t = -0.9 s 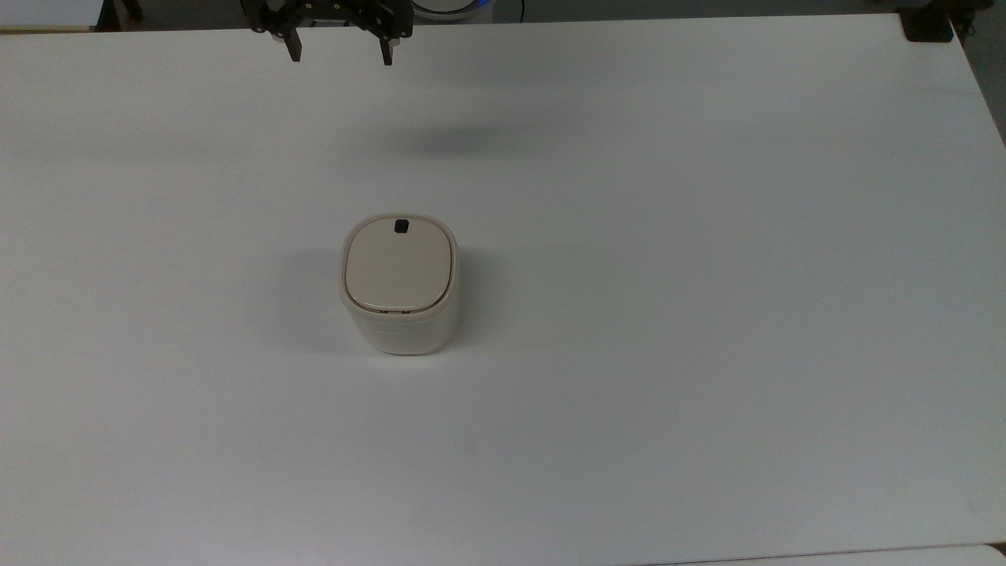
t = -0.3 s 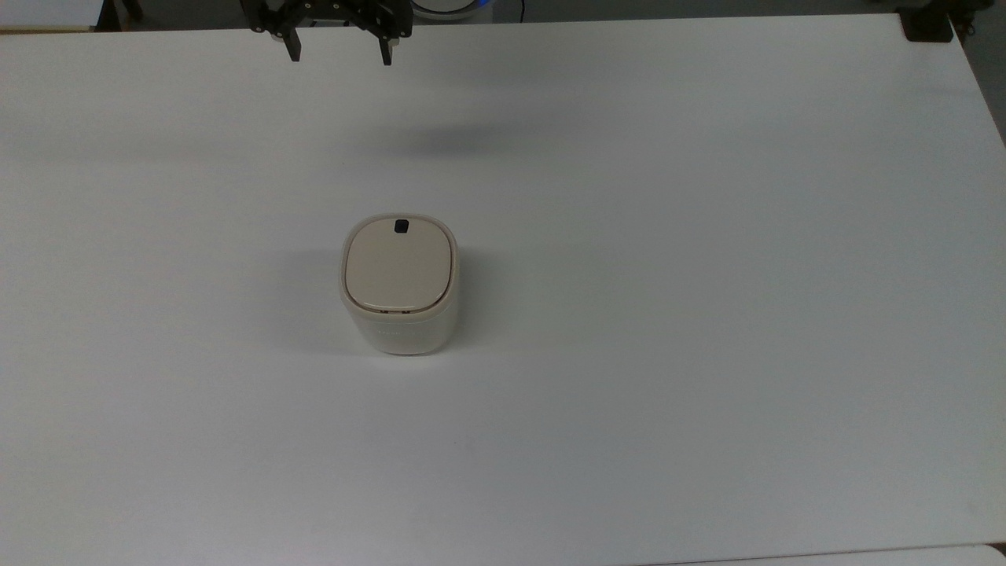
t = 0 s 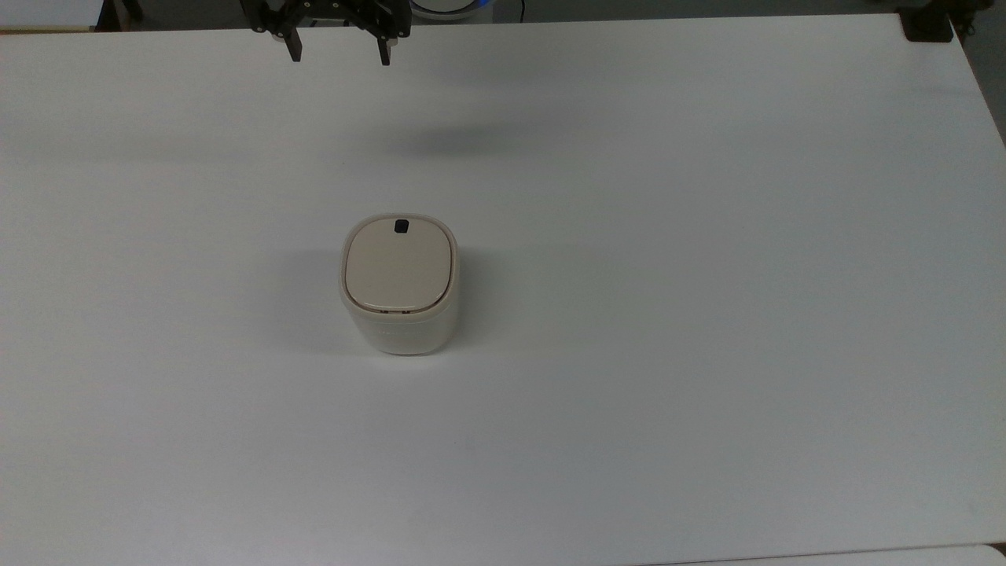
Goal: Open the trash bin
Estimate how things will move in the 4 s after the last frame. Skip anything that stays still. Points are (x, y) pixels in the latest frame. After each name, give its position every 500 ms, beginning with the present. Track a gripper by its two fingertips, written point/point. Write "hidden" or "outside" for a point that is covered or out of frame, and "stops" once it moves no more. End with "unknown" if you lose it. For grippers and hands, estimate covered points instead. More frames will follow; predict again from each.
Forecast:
black robot gripper: (297, 60)/(387, 63) (320, 72)/(365, 74) (338, 126)/(348, 126) (357, 178)/(365, 178) (383, 218)/(391, 218) (396, 239)/(403, 239) (400, 243)/(408, 243) (405, 244)/(412, 244) (364, 140)/(398, 140)

